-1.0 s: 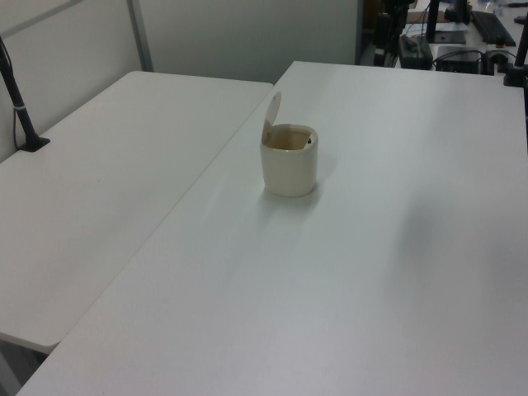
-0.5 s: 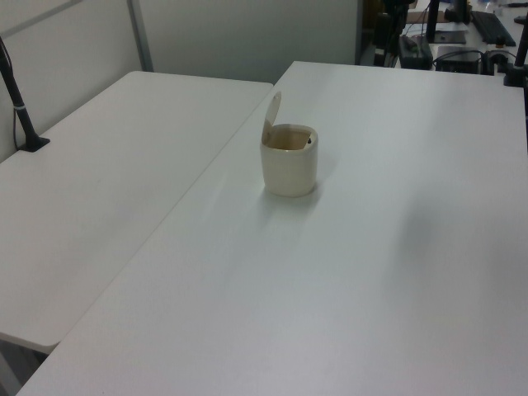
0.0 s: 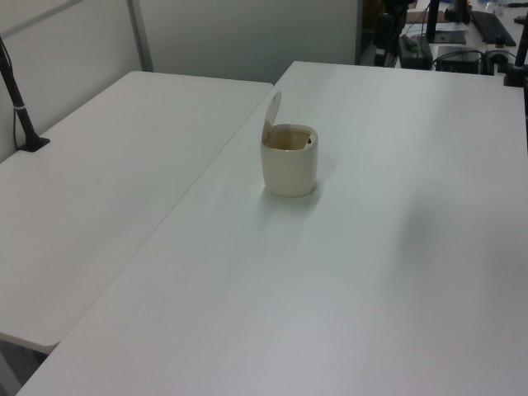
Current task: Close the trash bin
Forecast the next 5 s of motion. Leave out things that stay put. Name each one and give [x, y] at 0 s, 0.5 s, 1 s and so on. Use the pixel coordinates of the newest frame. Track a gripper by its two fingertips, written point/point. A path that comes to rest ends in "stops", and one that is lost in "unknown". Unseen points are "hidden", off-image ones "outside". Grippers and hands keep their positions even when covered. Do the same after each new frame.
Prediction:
cream trash bin lid: [271, 116] [271, 116] [271, 116] [271, 116] [271, 116] [271, 116] [272, 116] [274, 117] [279, 121] [284, 128] [287, 133]
gripper: [390, 53]/[379, 66] [388, 58]/[380, 68] [330, 61]/[330, 61] [290, 63]/[290, 63] [266, 79]/[266, 79] [263, 96]/[263, 96] [263, 91]/[263, 91] [271, 98]/[271, 98] [282, 106]/[282, 106] [289, 119]/[289, 119] [294, 128]/[294, 128]

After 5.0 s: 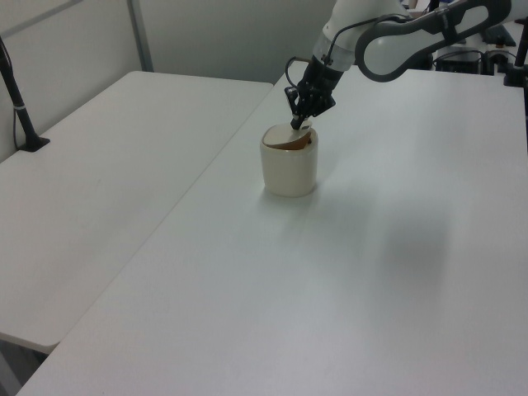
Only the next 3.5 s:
gripper: [294, 127]/[294, 127] [301, 134]/[300, 134] [302, 137]/[301, 137] [302, 135]/[301, 135] [318, 104]/[317, 104] [367, 71]/[356, 73] [402, 56]/[374, 65] [401, 46]/[384, 59]

